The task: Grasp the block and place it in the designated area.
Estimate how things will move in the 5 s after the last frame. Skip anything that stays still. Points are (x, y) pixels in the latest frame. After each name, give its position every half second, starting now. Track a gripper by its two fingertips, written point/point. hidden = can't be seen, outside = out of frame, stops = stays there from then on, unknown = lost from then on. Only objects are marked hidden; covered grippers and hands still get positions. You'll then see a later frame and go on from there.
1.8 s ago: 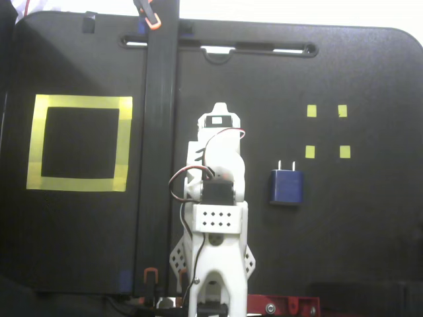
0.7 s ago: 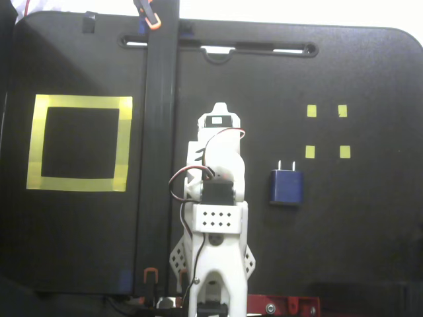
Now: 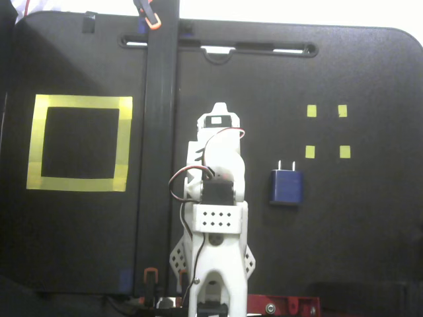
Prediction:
gripper: (221, 105)/(221, 105) (224, 66)/(224, 66) (226, 37)/(226, 37) (236, 35)/(236, 35) (310, 61)/(310, 61) (353, 92)/(353, 92) (348, 100)/(348, 100) (330, 127)/(330, 127) (322, 155)/(323, 155) (303, 173)/(303, 173) (303, 175)/(303, 175)

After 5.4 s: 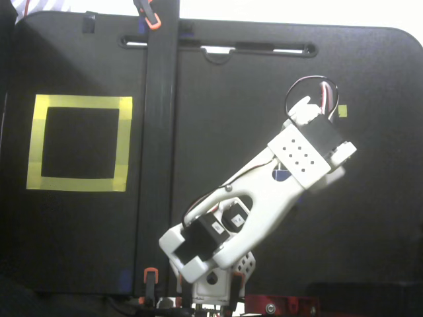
gripper: (304, 176)/(304, 176) (304, 170)/(304, 170) (301, 171)/(298, 171) (307, 170)/(249, 172) (309, 175)/(249, 175) (308, 183)/(252, 181) (313, 185)/(258, 182) (312, 188)/(259, 185) (307, 187)/(254, 184) (306, 187)/(257, 184) (303, 189)/(272, 187)

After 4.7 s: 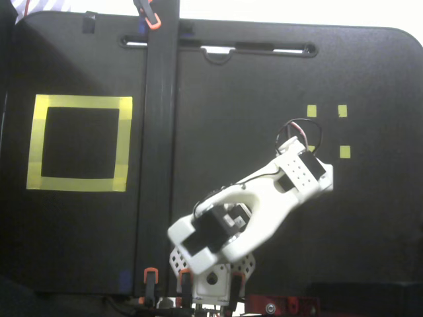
blue plug charger: hidden hidden hidden hidden hidden hidden hidden (247, 104) hidden (111, 122) (93, 131)
gripper: (303, 188)/(264, 186) (303, 189)/(272, 187) (304, 188)/(273, 186) (307, 175)/(275, 173) (315, 161)/(280, 160) (316, 159)/(281, 157) (293, 133)/(260, 129) (247, 104)/(214, 98) (183, 99)/(150, 95) (131, 116)/(98, 114) (115, 123)/(80, 121)

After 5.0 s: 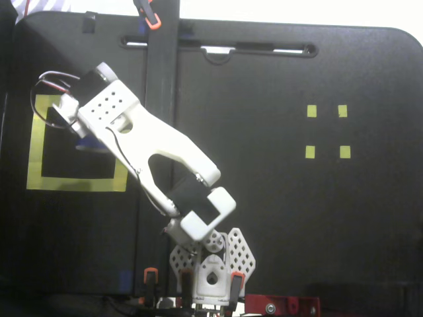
blue plug charger: (93, 131) (92, 136) (90, 140) stops
gripper: (115, 123)/(80, 121) (109, 127)/(77, 125) (108, 132)/(77, 131) (107, 134)/(76, 134) (109, 136)/(60, 135) (110, 137)/(55, 138) (110, 127)/(52, 125) (112, 118)/(50, 116) (113, 119)/(58, 117) (114, 118)/(114, 118) (114, 119)/(114, 119)

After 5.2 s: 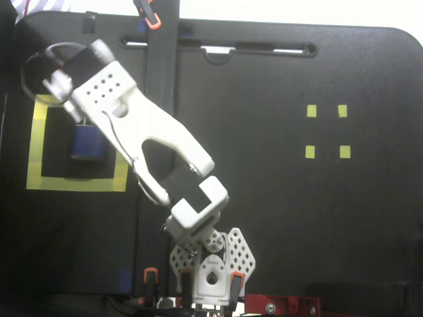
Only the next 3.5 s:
gripper: (115, 121)/(115, 121) (138, 107)/(138, 107) (214, 87)/(214, 87) (238, 67)/(238, 67) (240, 59)/(240, 59) (227, 69)/(227, 69) (225, 89)/(225, 89) (222, 104)/(222, 104)

